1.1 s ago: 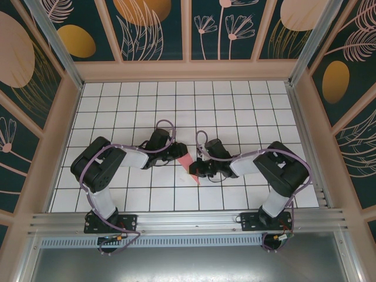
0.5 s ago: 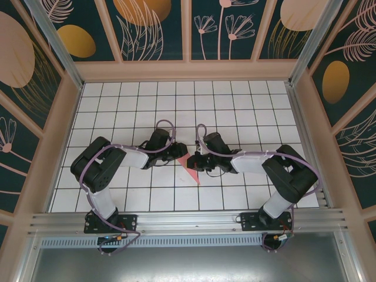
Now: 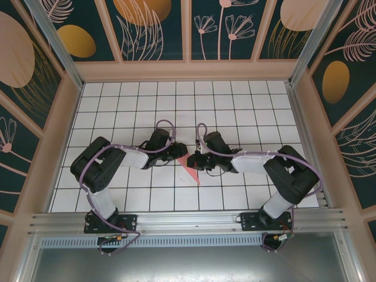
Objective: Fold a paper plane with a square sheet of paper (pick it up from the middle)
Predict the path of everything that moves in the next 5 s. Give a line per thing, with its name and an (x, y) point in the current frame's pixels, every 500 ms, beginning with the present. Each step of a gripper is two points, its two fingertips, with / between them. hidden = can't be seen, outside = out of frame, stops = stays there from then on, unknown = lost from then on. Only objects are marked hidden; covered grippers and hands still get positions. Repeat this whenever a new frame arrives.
robot's left gripper: (183, 152)/(187, 150) (183, 152)/(186, 150) (179, 151)/(184, 150) (170, 148)/(176, 146) (165, 141)/(170, 138) (165, 148)/(172, 146) (182, 148)/(195, 146) (180, 156)/(192, 157) (180, 157)/(182, 157) (177, 156)/(177, 156) (173, 157)/(173, 157)
robot's right gripper: (186, 164)/(186, 164) (186, 168)/(187, 169) (187, 169)/(187, 169) (187, 169)/(187, 169) (187, 168)/(187, 168) (188, 166)/(188, 166) (216, 152)/(220, 155) (220, 156)/(224, 160) (207, 156)/(212, 160) (187, 162)/(194, 165) (183, 162)/(189, 165)

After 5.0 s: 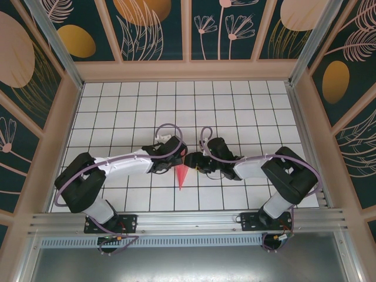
red folded paper plane: (183, 165) (183, 165) (183, 165) (183, 163) (184, 161) (188, 144) stops
robot's left gripper: (173, 157)/(173, 157) (176, 157)/(176, 157) (175, 157)/(175, 157) (175, 157)/(175, 157) (172, 155)/(178, 153) (157, 150)/(164, 146) (152, 151)/(159, 147) (150, 151)/(157, 147) (107, 141)/(125, 129) (89, 145)/(109, 135) (94, 133)/(115, 126)
robot's right gripper: (183, 162)/(189, 165) (180, 165)/(188, 169) (179, 167)/(186, 170) (179, 169)/(183, 171) (183, 167)/(183, 167) (189, 146)/(191, 146) (193, 149)/(196, 149) (188, 145)/(197, 144) (237, 111)/(259, 117) (261, 133)/(280, 138) (254, 125)/(272, 127)

